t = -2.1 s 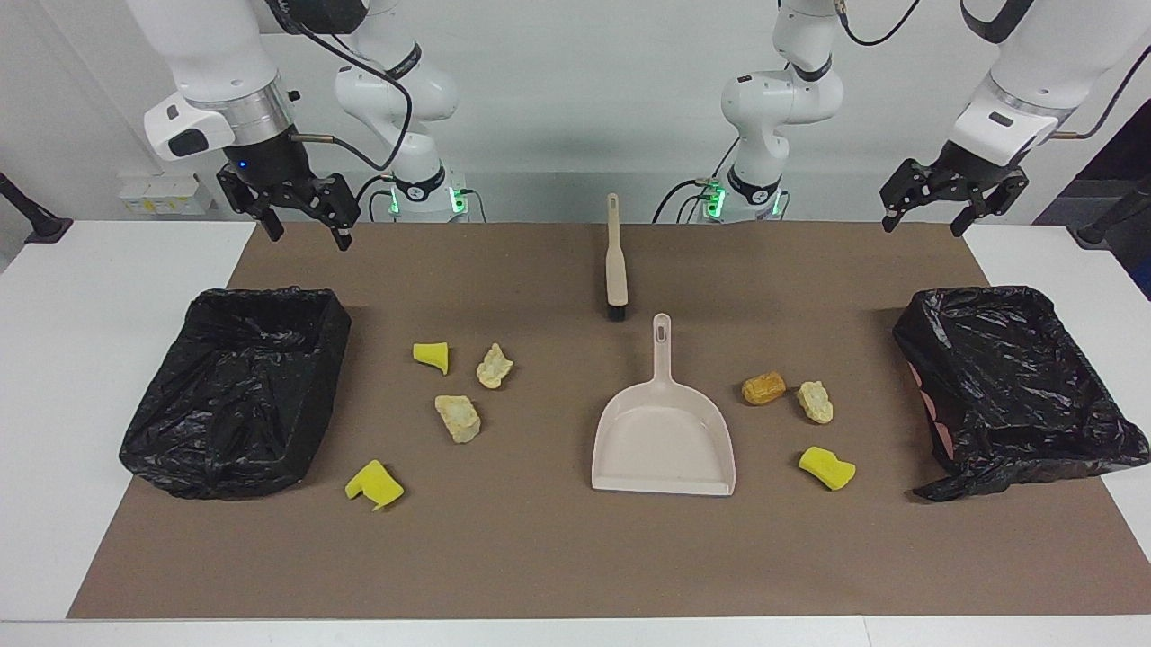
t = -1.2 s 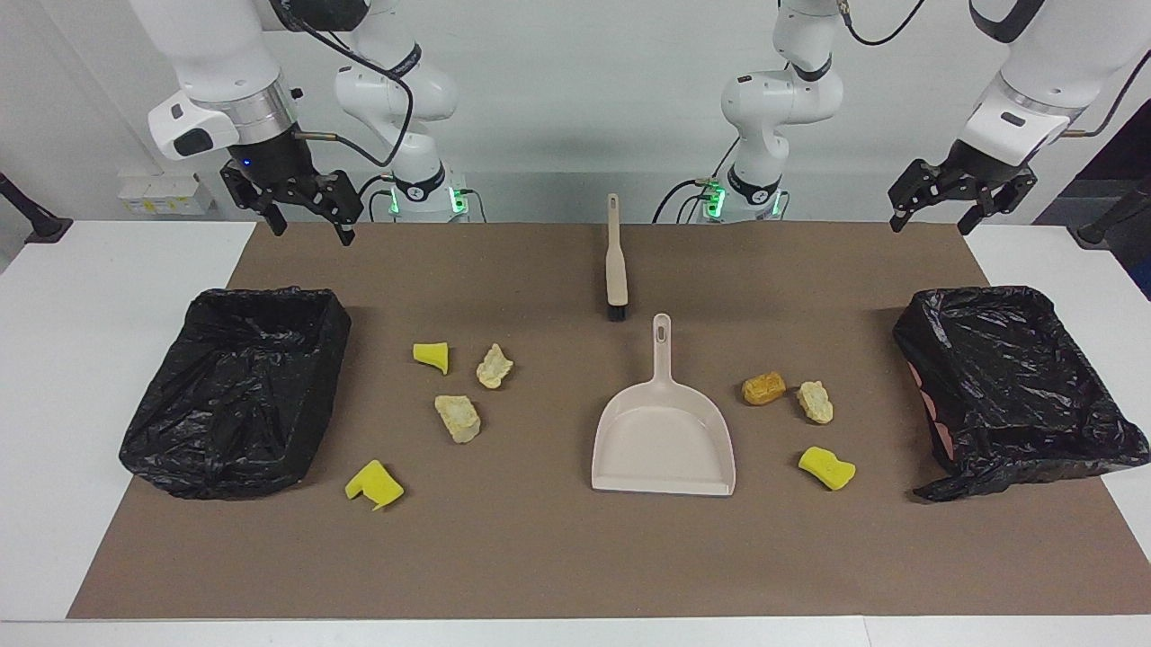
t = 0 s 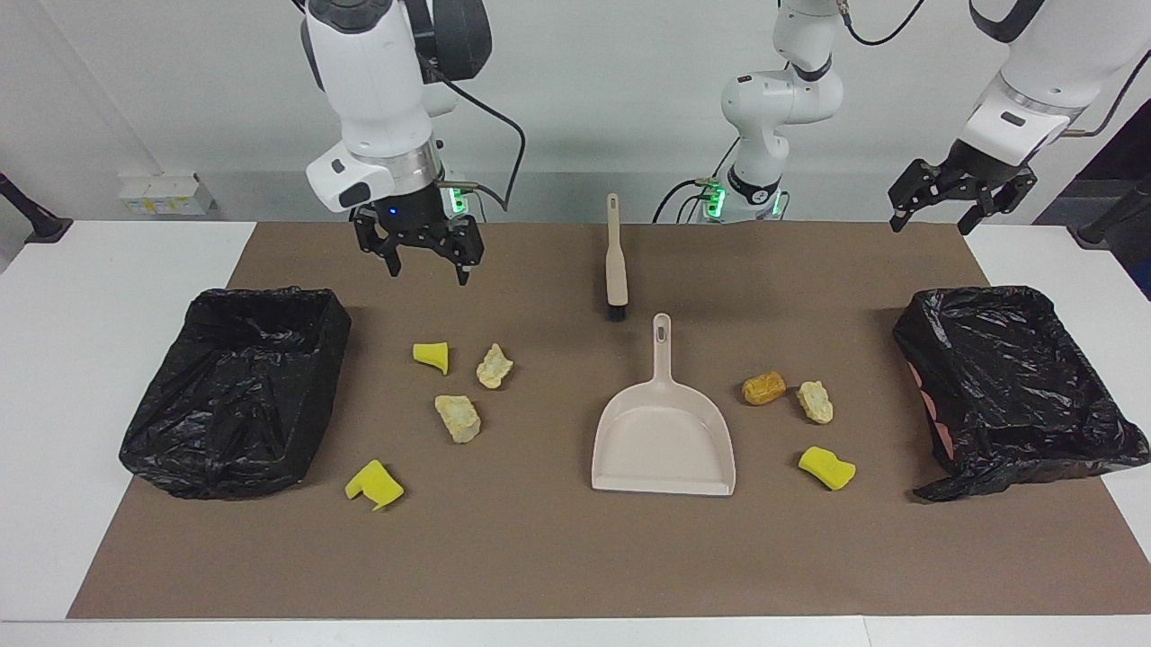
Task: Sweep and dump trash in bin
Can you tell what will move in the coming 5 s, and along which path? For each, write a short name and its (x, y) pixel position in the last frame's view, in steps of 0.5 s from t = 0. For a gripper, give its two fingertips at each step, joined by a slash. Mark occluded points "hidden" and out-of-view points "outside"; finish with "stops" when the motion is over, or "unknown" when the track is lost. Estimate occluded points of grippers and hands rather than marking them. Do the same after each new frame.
robot's left gripper: (900, 227)/(963, 229) (900, 227)/(963, 229) (900, 227)/(963, 229) (900, 227)/(963, 229) (896, 227)/(959, 229) (866, 244)/(924, 247) (789, 277)/(841, 289) (730, 289)/(776, 307) (651, 262)/(693, 277) (602, 229)/(642, 241) (599, 238)/(636, 247)
robot's right gripper: (393, 271)/(456, 278) (501, 309)/(560, 318) (575, 318)/(631, 324) (627, 341)/(679, 346) (636, 353)/(683, 357) (648, 363)/(671, 365) (649, 367)/(666, 367) (623, 387)/(639, 384) (607, 391)/(620, 382) (589, 394)/(597, 381) (576, 403)/(581, 389)

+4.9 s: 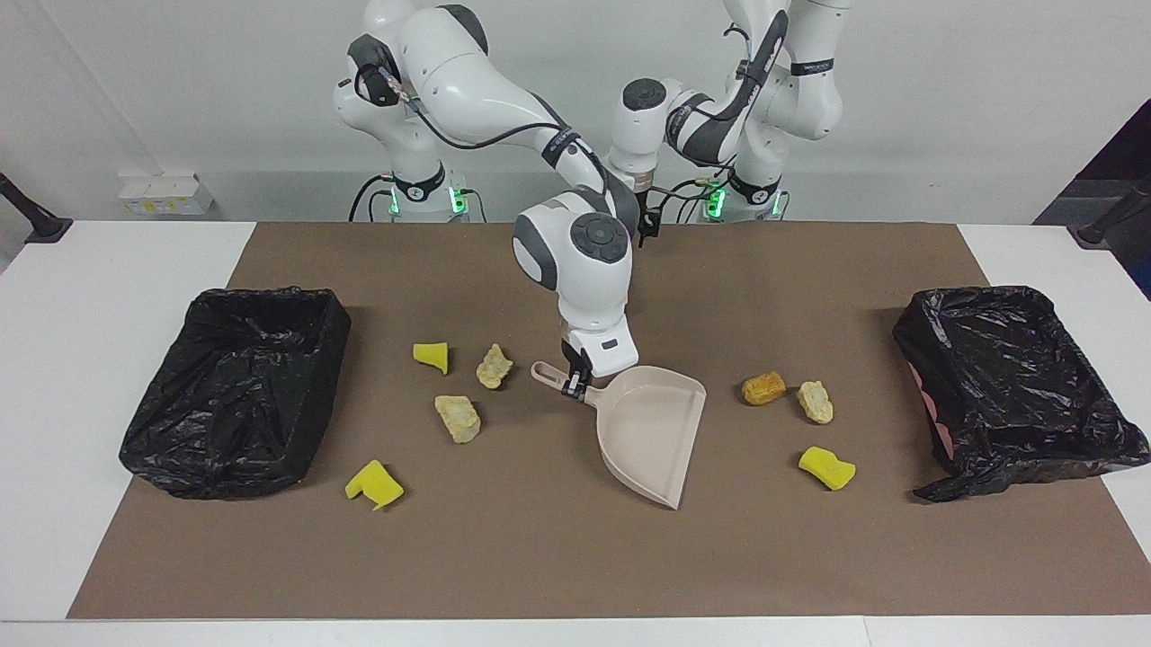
beige dustpan: (644, 426) (642, 426) (641, 426) (638, 425) (637, 417) (639, 407) stops
beige hand brush: hidden (624, 268) (661, 283) (744, 315) (821, 350) (832, 377) (770, 383) (689, 376) (734, 390) (835, 404) (857, 423)
brown bread roll: (764, 388) (764, 388) (764, 388) (764, 388) (764, 388) (759, 387) (724, 375) (665, 362) stops
pale bread piece with orange crust: (815, 401) (815, 401) (815, 401) (815, 401) (815, 401) (802, 402) (751, 406) (679, 423) stops
robot's left gripper: (599, 236)/(637, 246) (612, 244)/(625, 246) (647, 255)/(659, 255) (728, 289)/(740, 288) (811, 324)/(824, 323) (820, 354)/(832, 353) (740, 356)/(752, 353) (656, 348)/(667, 346) (694, 358)/(705, 355) (813, 371)/(825, 369) (844, 392)/(857, 391)

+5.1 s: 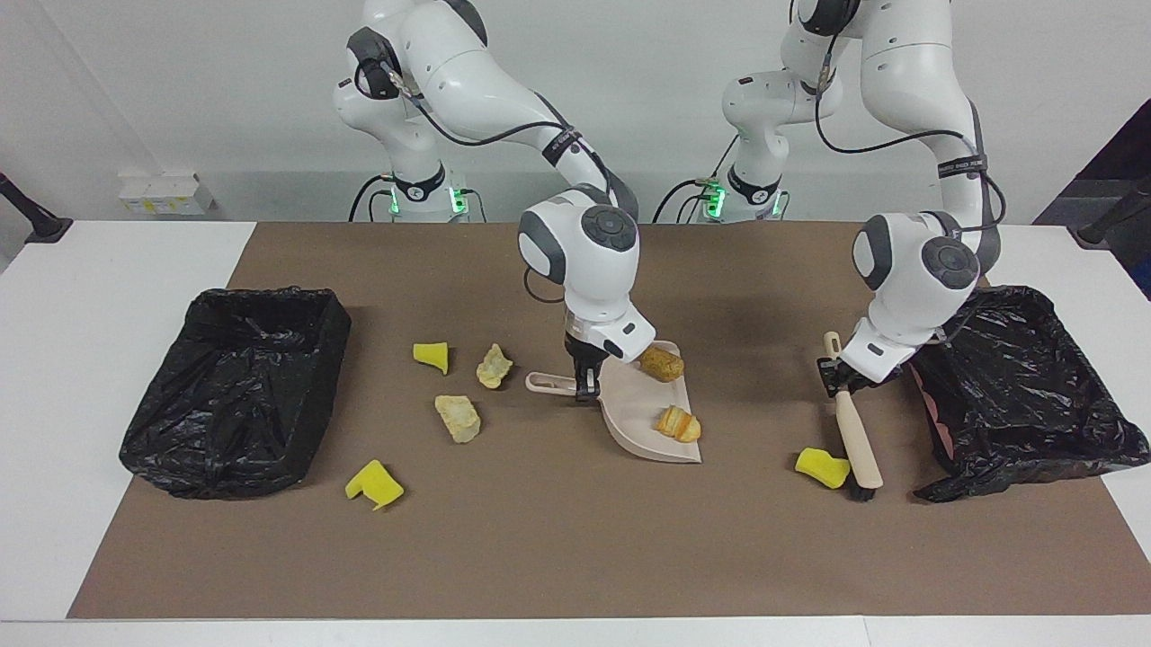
beige dustpan: (640, 401) (640, 401) (640, 401) (640, 401) (640, 401) (640, 401) (640, 401) (628, 399) (568, 380) (464, 354) (329, 333)
beige hand brush: (854, 428) (773, 414) (693, 391) (705, 380) (736, 373) (719, 370) (714, 370) (766, 374) (717, 349) (659, 319) (624, 290)
brown bread roll: (660, 365) (660, 365) (660, 365) (659, 364) (657, 363) (655, 361) (652, 360) (641, 360) (588, 338) (493, 310) (371, 289)
pale bread piece with orange crust: (676, 424) (666, 421) (652, 415) (643, 414) (640, 412) (635, 411) (629, 410) (617, 410) (557, 391) (452, 367) (314, 346)
yellow and green sponge piece: (822, 467) (756, 461) (704, 450) (701, 427) (695, 401) (676, 394) (659, 390) (647, 391) (590, 371) (489, 345) (358, 323)
robot's left gripper: (833, 394)/(846, 394) (743, 384)/(756, 388) (707, 356)/(719, 361) (695, 335)/(706, 341) (735, 329)/(748, 334) (714, 336)/(726, 339) (711, 337)/(724, 339) (747, 344)/(759, 343) (704, 323)/(716, 321) (622, 281)/(634, 279) (605, 268)/(615, 266)
robot's right gripper: (582, 401)/(580, 386) (581, 401)/(580, 386) (581, 401)/(580, 386) (581, 401)/(580, 386) (581, 401)/(580, 386) (581, 401)/(580, 386) (581, 401)/(580, 386) (571, 402)/(570, 387) (506, 377)/(507, 361) (383, 345)/(388, 329) (246, 326)/(255, 310)

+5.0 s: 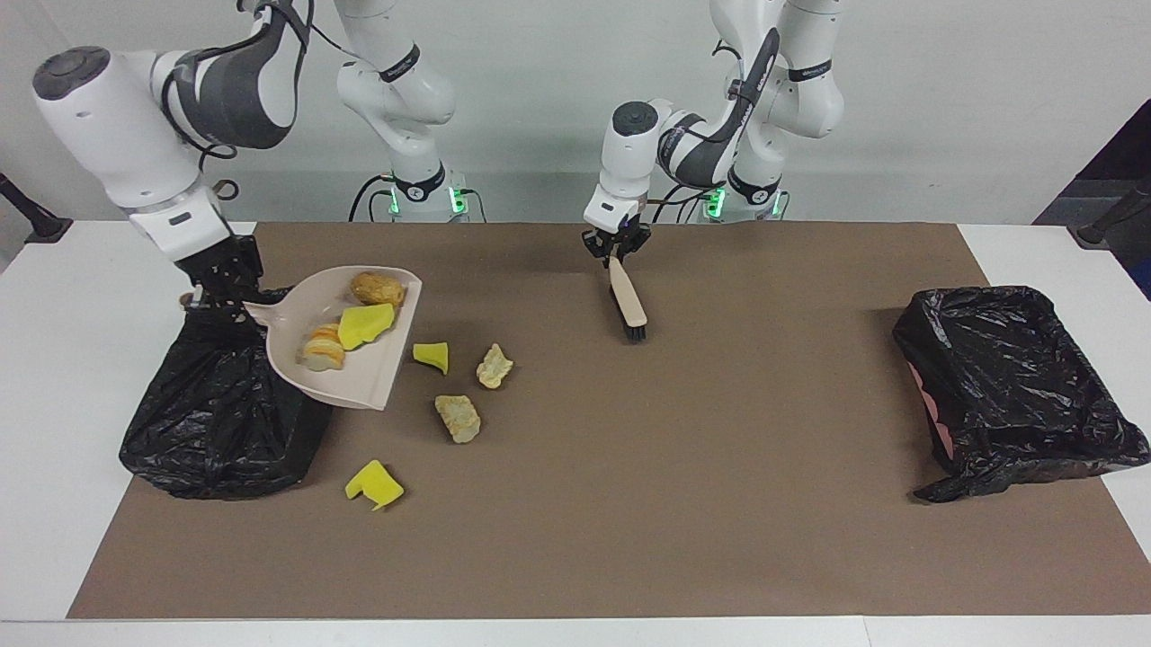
beige dustpan: (336, 334) (242, 323) (179, 324) (175, 343) (178, 352) (165, 350) (147, 352) (179, 367) (261, 388) (365, 413) (442, 437)
brown bread roll: (378, 289) (287, 282) (232, 287) (233, 312) (240, 324) (258, 340) (262, 362) hidden hidden (259, 368) (259, 368)
pale bread piece with orange crust: (322, 347) (223, 332) (160, 329) (195, 359) (252, 399) (272, 415) (272, 415) (272, 415) hidden hidden (272, 415)
yellow and green sponge piece: (365, 323) (269, 316) (210, 318) (245, 352) (283, 369) (290, 372) (290, 375) (290, 376) hidden hidden (290, 376)
robot's left gripper: (604, 267)/(615, 266) (620, 292)/(653, 282) (704, 320)/(748, 308) (801, 313)/(854, 312) (839, 263)/(899, 266) (849, 259)/(909, 262) (860, 259)/(920, 260) (876, 259)/(935, 259) (876, 255)/(937, 259) (880, 246)/(942, 252) (880, 246)/(942, 252)
robot's right gripper: (256, 328)/(265, 312) (152, 304)/(165, 289) (73, 282)/(87, 268) (92, 300)/(108, 286) (93, 306)/(111, 293) (80, 295)/(96, 281) (61, 301)/(77, 286) (77, 305)/(96, 291) (195, 329)/(216, 318) (309, 334)/(331, 326) (417, 366)/(438, 362)

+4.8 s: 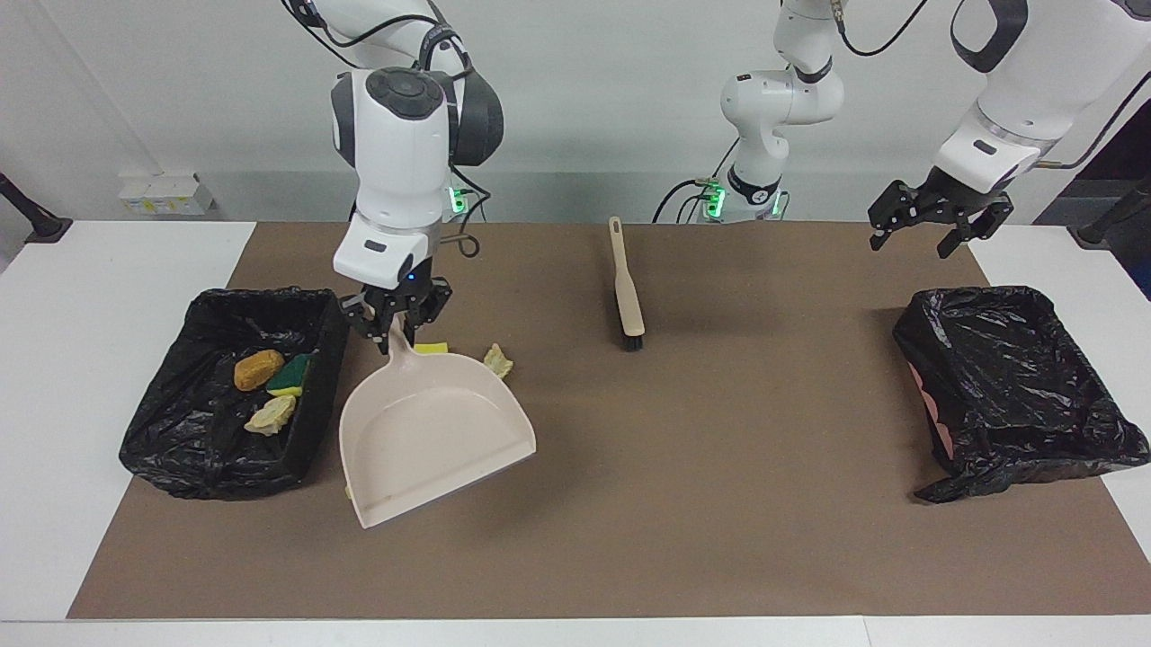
beige dustpan: (428, 428) (465, 450) (508, 460) (563, 465) (622, 468) (645, 473) (649, 481) stops
robot's right gripper: (385, 351)/(406, 345) (445, 372)/(465, 370) (484, 382)/(504, 382) (555, 392)/(575, 391) (601, 399)/(620, 398) (620, 408)/(638, 406) (627, 412)/(645, 410) (620, 419)/(638, 417) (623, 416)/(643, 416) (604, 414)/(646, 414) (575, 342)/(629, 342)

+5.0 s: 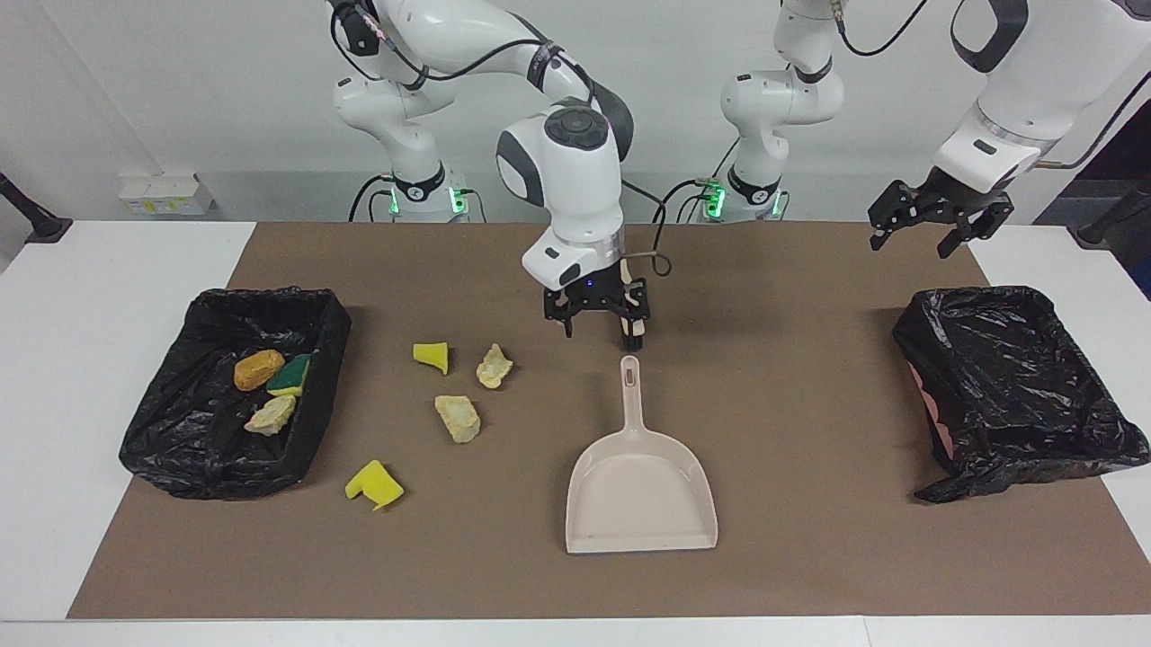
beige hand brush: (626, 293) (626, 293) (626, 293) (626, 293) (626, 293) (626, 293) (626, 293) (624, 293) (582, 278) (517, 269) (454, 277)
robot's left gripper: (880, 246)/(942, 252) (880, 246)/(942, 252) (880, 246)/(942, 252) (880, 246)/(942, 252) (880, 246)/(942, 252) (855, 258)/(918, 264) (785, 327)/(846, 336) (743, 378)/(801, 389) (692, 389)/(747, 400) (641, 387)/(695, 394) (599, 404)/(650, 409)
robot's right gripper: (573, 334)/(627, 335) (583, 267)/(632, 265) (613, 248)/(658, 246) (613, 255)/(656, 254) (610, 257)/(647, 256) (603, 254)/(634, 253) (608, 255)/(628, 254) (612, 258)/(624, 257) (587, 241)/(600, 241) (528, 227)/(540, 230) (486, 235)/(496, 242)

